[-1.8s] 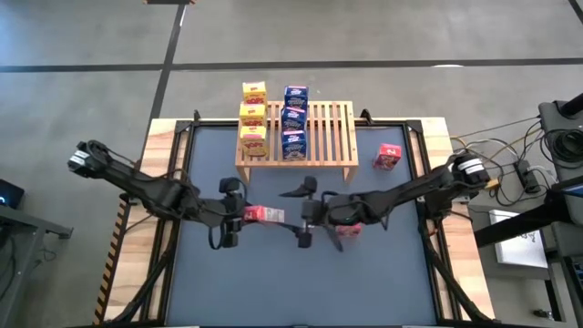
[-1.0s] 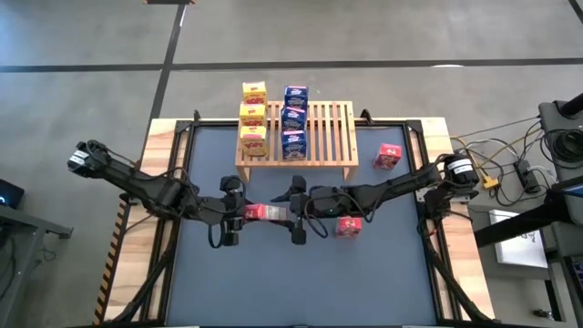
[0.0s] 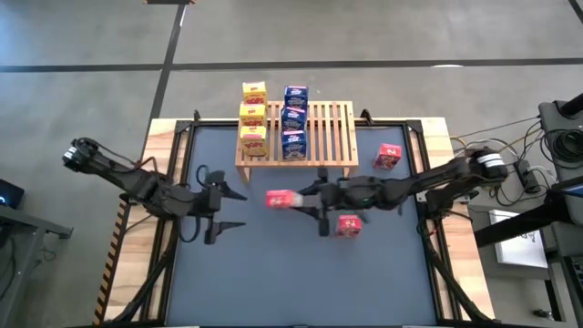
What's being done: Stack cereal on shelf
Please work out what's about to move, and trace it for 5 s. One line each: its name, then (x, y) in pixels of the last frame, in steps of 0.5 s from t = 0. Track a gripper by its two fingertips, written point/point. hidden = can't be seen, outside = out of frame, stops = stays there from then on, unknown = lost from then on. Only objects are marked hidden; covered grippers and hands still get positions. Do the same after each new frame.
red cereal box: (284, 199) (323, 182) (332, 161) (332, 158) (339, 142) (345, 126) (352, 110) (336, 101) (338, 96) (335, 99) (334, 100)
robot's left gripper: (247, 200)/(245, 223) (245, 195)/(243, 219) (244, 193)/(244, 216) (246, 195)/(245, 218) (247, 195)/(246, 218) (246, 195)/(245, 218) (242, 184)/(244, 207) stops
robot's right gripper: (291, 203)/(291, 193) (330, 188)/(330, 177) (338, 167)/(340, 157) (339, 163)/(340, 153) (339, 163)/(340, 153) (346, 146)/(348, 136) (358, 117)/(361, 108) (344, 106)/(344, 98) (342, 102)/(341, 95) stops

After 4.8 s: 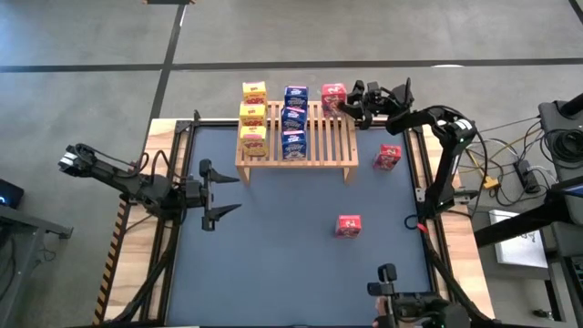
robot's right gripper: (340, 104)/(339, 97) (339, 105)/(338, 96) (341, 104)/(339, 95) (348, 101)/(347, 92) (360, 103)/(363, 93) (373, 117)/(375, 106) (372, 135)/(374, 124) (385, 145)/(389, 134) (386, 152)/(394, 136) (380, 150)/(388, 136) (380, 152)/(387, 138)

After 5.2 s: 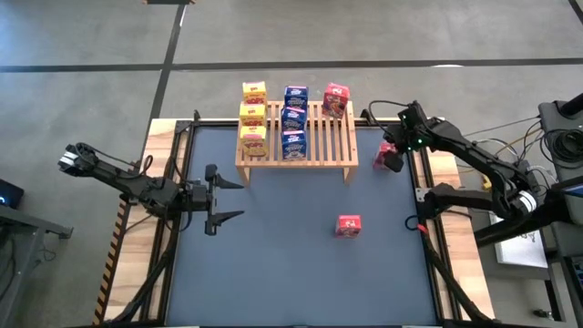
red cereal box: (387, 156) (387, 151) (385, 130) (364, 124) (346, 119) (340, 123) stops
robot's right gripper: (381, 150)/(387, 138) (383, 145)/(387, 137) (385, 125)/(389, 117) (371, 119)/(373, 110) (345, 114)/(346, 104) (338, 119)/(338, 110) stops

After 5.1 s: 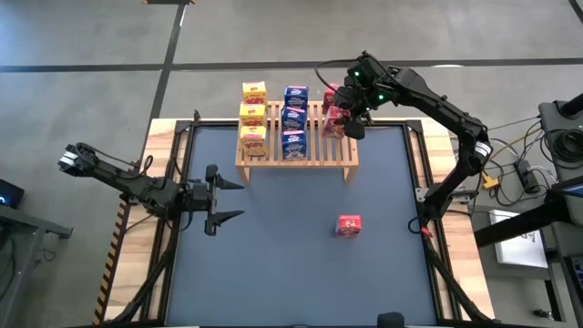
robot's left gripper: (245, 188)/(244, 211) (245, 189)/(244, 211) (245, 188)/(244, 211) (245, 188)/(244, 211) (245, 189)/(244, 211) (245, 189)/(245, 211) (245, 189)/(245, 211) (245, 189)/(245, 210) (246, 189)/(245, 211) (236, 182)/(235, 204) (223, 177)/(222, 196)
robot's right gripper: (334, 120)/(334, 108) (334, 120)/(334, 109) (334, 120)/(334, 108) (333, 119)/(333, 107) (335, 120)/(335, 109) (333, 121)/(334, 110) (334, 124)/(335, 105) (349, 114)/(353, 92) (360, 146)/(362, 125) (354, 194)/(354, 172) (351, 228)/(350, 206)

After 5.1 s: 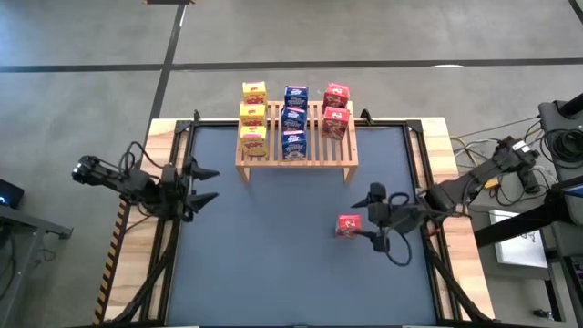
red cereal box: (348, 226) (348, 226) (348, 226) (348, 226) (348, 224) (348, 225) (348, 228) (343, 210) (344, 168) (339, 148) (333, 146)
robot's right gripper: (351, 232)/(350, 209) (351, 239)/(352, 217) (353, 236)/(354, 216) (353, 233)/(354, 215) (354, 232)/(356, 215) (355, 231)/(355, 219) (354, 231)/(354, 221) (350, 221)/(352, 210) (353, 171)/(355, 159) (350, 144)/(351, 134) (341, 143)/(342, 133)

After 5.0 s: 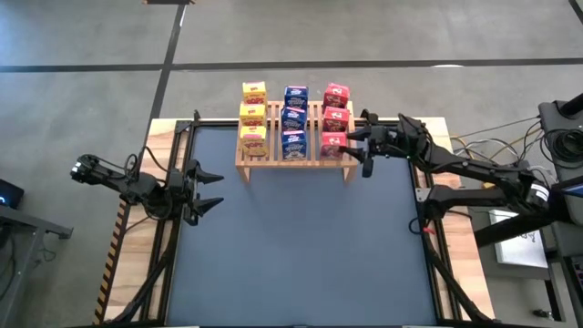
robot's left gripper: (225, 179)/(224, 199) (225, 179)/(224, 199) (224, 179)/(223, 198) (221, 182)/(221, 190) (227, 194)/(227, 194) stops
robot's right gripper: (341, 143)/(342, 133) (343, 143)/(346, 131) (358, 148)/(361, 133) (381, 160)/(382, 152) (372, 169)/(372, 169) stops

